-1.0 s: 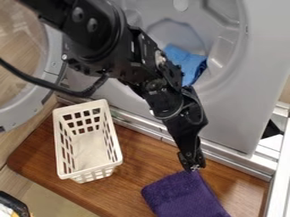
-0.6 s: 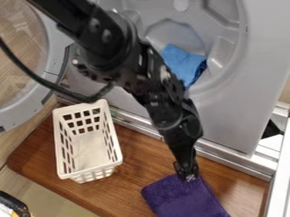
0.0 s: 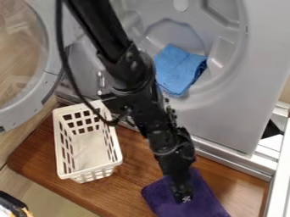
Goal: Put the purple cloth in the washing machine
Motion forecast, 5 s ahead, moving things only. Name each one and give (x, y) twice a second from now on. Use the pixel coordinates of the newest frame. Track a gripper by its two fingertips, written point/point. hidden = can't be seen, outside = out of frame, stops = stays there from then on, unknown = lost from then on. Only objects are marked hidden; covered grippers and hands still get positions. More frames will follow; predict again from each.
purple cloth: (186, 203) (186, 204) (185, 207) (187, 201) (186, 175) (181, 139) (179, 107) (177, 75) (175, 61) (172, 67) (171, 70)
black robot gripper: (179, 203)/(191, 198) (174, 204)/(186, 200) (180, 205)/(189, 201) (183, 198)/(190, 194) (182, 174)/(187, 170) (178, 137)/(182, 133) (174, 102)/(178, 98) (170, 67)/(173, 63) (165, 52)/(169, 46) (161, 65)/(166, 58) (157, 78)/(164, 71)

